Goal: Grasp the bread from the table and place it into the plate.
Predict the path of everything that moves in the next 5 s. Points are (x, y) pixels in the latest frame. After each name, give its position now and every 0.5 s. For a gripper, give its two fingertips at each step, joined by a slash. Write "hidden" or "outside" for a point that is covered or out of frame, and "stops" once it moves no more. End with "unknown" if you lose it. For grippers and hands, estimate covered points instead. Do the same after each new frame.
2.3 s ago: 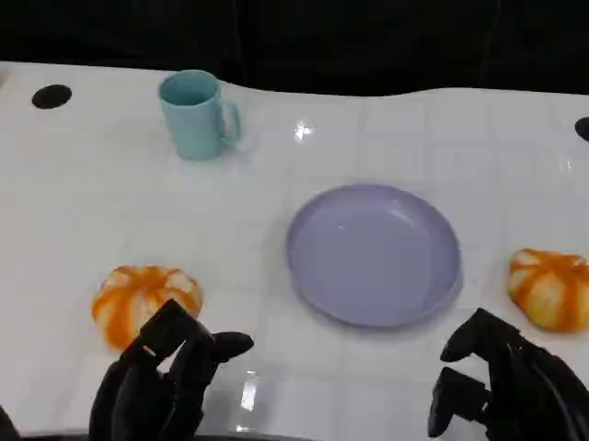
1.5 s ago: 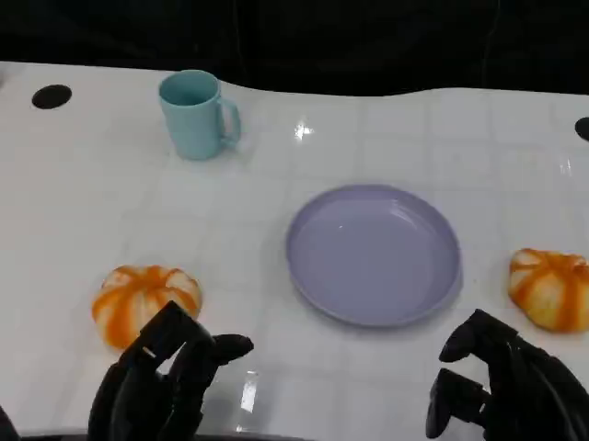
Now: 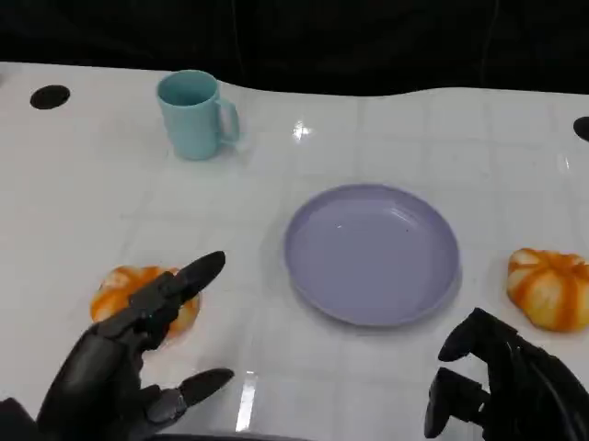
left gripper: (233, 372)/(224, 255) (218, 374)/(222, 252) (203, 372)/(217, 248) (187, 355)/(200, 240) (179, 350)/(190, 248) (170, 345)/(180, 255) (173, 338)/(186, 259) (176, 331)/(192, 263) (179, 327)/(192, 268) (183, 324)/(189, 273) (185, 319)/(186, 274)

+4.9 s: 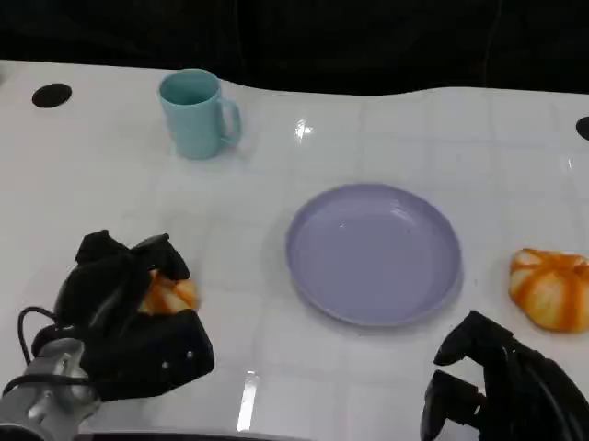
orange striped bread: (147, 301) (154, 282) (172, 256) (201, 234) (250, 207) (299, 195) (342, 205) (357, 218) (370, 254) (377, 276) (377, 276)
left gripper: (186, 322)/(187, 277) (193, 301)/(196, 258) (211, 274)/(219, 233) (237, 255)/(249, 215) (281, 230)/(299, 191) (325, 221)/(349, 185) (364, 235)/(390, 201) (377, 245)/(403, 202) (385, 261)/(405, 191) (384, 270)/(401, 181) (371, 250)/(382, 165)

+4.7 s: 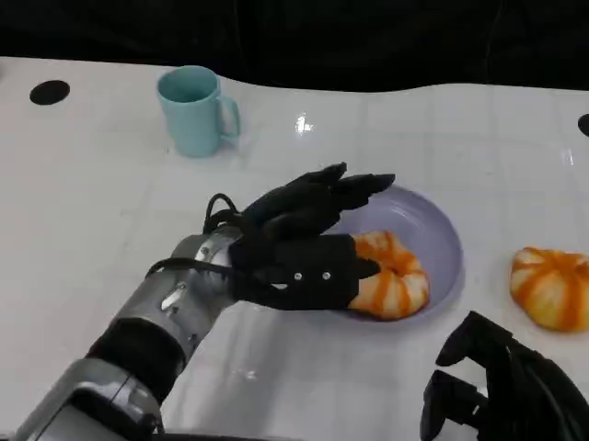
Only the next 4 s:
left gripper: (379, 268)/(395, 177) (365, 237)/(373, 157) (338, 245)/(350, 195) (300, 273)/(310, 240) (274, 298)/(271, 285) (258, 323)/(239, 318) (250, 344)/(223, 338) (247, 351)/(218, 345) (246, 350)/(215, 345)

